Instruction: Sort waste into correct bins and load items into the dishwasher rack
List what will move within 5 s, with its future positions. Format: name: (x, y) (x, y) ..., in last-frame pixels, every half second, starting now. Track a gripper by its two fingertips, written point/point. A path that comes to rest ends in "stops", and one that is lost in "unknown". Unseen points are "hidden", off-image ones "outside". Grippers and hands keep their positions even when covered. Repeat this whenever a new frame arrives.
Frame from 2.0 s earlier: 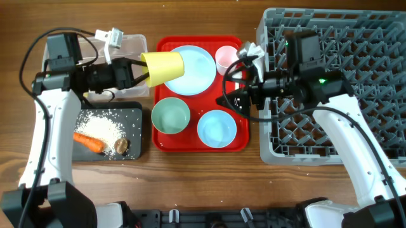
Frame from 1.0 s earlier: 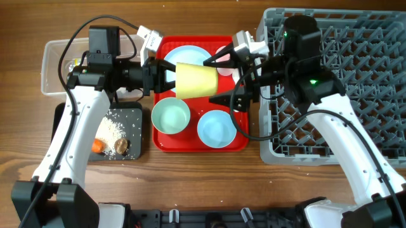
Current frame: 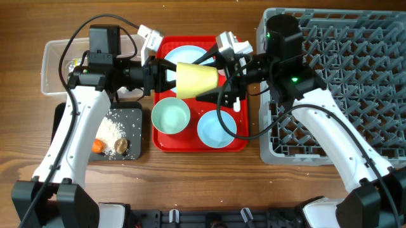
yellow cup: (197, 80) (194, 79) (193, 79) (201, 73) (220, 56) (258, 36) (299, 30) (327, 34) (291, 54) (289, 42) (285, 52)
robot's left gripper: (193, 76)/(193, 76) (192, 74)/(192, 75) (192, 69)/(192, 74) (181, 65)/(181, 70) (170, 65)/(173, 68) (164, 69)/(172, 69) (160, 69)/(170, 69) (165, 72)/(177, 73) (162, 74)/(176, 75) (161, 75)/(174, 76) (161, 77)/(173, 78)
robot's right gripper: (198, 98)/(191, 69) (197, 87)/(194, 69) (195, 90)/(191, 71) (195, 91)/(191, 71) (212, 75)/(210, 56) (265, 34)/(269, 28) (307, 30)/(320, 38) (321, 34)/(342, 40) (285, 51)/(304, 53) (282, 42)/(301, 43) (279, 51)/(297, 51)

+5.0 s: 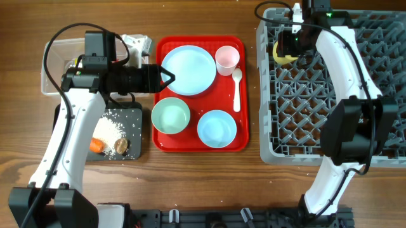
yellow cup: (285, 52) (287, 54) (287, 56) (287, 56) (285, 57) (281, 58) stops
robot's left gripper: (161, 77)/(173, 78) (160, 78)/(172, 78) (160, 78)/(172, 78) (159, 79)/(172, 79) (159, 79)/(172, 79) (159, 79)/(172, 79) (159, 79)/(171, 79) (185, 48)/(198, 49) (208, 53)/(223, 53) (209, 59)/(223, 59) (214, 60)/(218, 59)
robot's right gripper: (279, 51)/(297, 51) (280, 48)/(298, 49) (281, 55)/(299, 55) (280, 56)/(299, 56) (279, 56)/(300, 56) (277, 56)/(299, 57) (274, 47)/(295, 48) (254, 57)/(275, 59) (246, 60)/(268, 60) stops

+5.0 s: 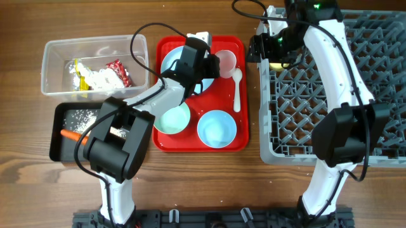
pink cup: (225, 64) (223, 57) (155, 23) (200, 44) (208, 46) (207, 43) (209, 45) (210, 46) (209, 46) (208, 42) (238, 25)
robot's left gripper: (214, 60)/(218, 59) (212, 55)/(212, 55) (145, 26)/(145, 26) (198, 46)/(198, 46) (198, 45)/(198, 45) (197, 42)/(197, 42) (198, 42)/(198, 42) (199, 44)/(199, 44) (197, 42)/(200, 44) (181, 35)/(186, 37) (172, 35)/(177, 36)
robot's right gripper: (247, 60)/(268, 60) (246, 60)/(269, 60) (243, 52)/(251, 49) (227, 56)/(227, 46) (229, 52)/(226, 41) (229, 50)/(223, 38) (218, 55)/(211, 43) (217, 53)/(212, 43) (217, 52)/(212, 42) (215, 48)/(212, 38) (227, 26)/(238, 24)

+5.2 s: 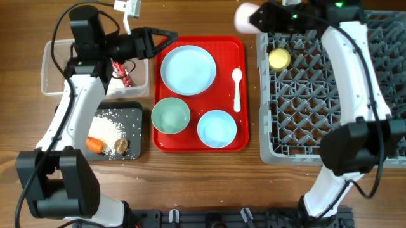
pink cup: (251, 18) (288, 24) (325, 30) (321, 39) (318, 42) (317, 42) stops
robot's left gripper: (172, 37)/(177, 36) (171, 49)/(179, 47) (179, 56)/(190, 54) (176, 60)/(188, 59) (174, 60)/(188, 59) (173, 60)/(187, 58) (174, 60)/(186, 58) (162, 56)/(172, 55) (176, 101)/(183, 100) (171, 111)/(181, 111) (147, 110)/(158, 108)
robot's right gripper: (255, 21)/(271, 22) (308, 23)/(329, 26) (319, 29)/(340, 33) (316, 36)/(335, 40) (313, 41)/(332, 44) (313, 41)/(332, 44) (308, 40)/(337, 45) (303, 29)/(331, 35) (270, 39)/(299, 42) (265, 45)/(294, 48) (265, 47)/(294, 49)

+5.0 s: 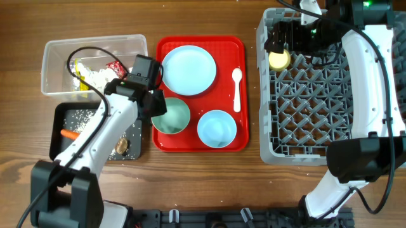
green bowl: (171, 115) (173, 115) (176, 114) (176, 107) (184, 98) (197, 86) (200, 83) (200, 83) (199, 82) (199, 80) (198, 78)
robot's left gripper: (147, 110)/(158, 108) (153, 119)/(158, 118) (157, 118)/(157, 118) (156, 110)/(156, 110) (159, 96)/(159, 96) (178, 83)/(178, 83) (178, 84)/(178, 84) (178, 84)/(178, 84) (178, 85)/(178, 85) (178, 86)/(178, 86) (178, 85)/(184, 84)
robot's right gripper: (265, 47)/(294, 49) (265, 47)/(294, 49) (265, 47)/(294, 50) (265, 48)/(294, 50) (263, 50)/(288, 52) (233, 64)/(251, 61) (211, 73)/(228, 66) (211, 76)/(220, 71) (214, 70)/(214, 70) stops

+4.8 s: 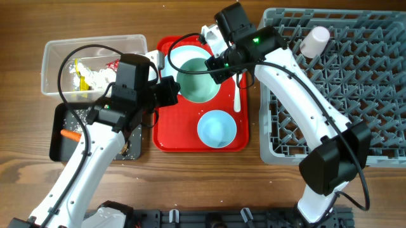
yellow cup: hidden hidden hidden hidden (280, 60) (280, 60) (279, 62) (277, 84) stops
pink cup: (315, 42) (315, 42) (315, 42) (315, 42) (315, 42) (314, 42) (312, 43) (299, 55) (298, 55) (299, 58) hidden
green bowl: (199, 80) (197, 75) hidden hidden hidden (375, 39) (371, 41) (339, 44) hidden hidden (331, 49)
robot's left gripper: (178, 86)/(178, 85) (176, 83)/(191, 81) (163, 81)/(182, 78) (159, 88)/(180, 84) (161, 92)/(182, 87) (161, 92)/(182, 87) (161, 92)/(182, 87) (161, 92)/(182, 87) (161, 92)/(182, 87) (161, 93)/(182, 88) (161, 96)/(181, 91)
robot's right gripper: (212, 70)/(212, 70) (213, 67)/(213, 66) (248, 46)/(248, 46) (381, 15)/(381, 15) (405, 28)/(405, 28) (387, 39)/(387, 39) (379, 43)/(379, 43) (337, 48)/(351, 44) (310, 50)/(343, 43) (280, 49)/(300, 46) (246, 70)/(260, 67)

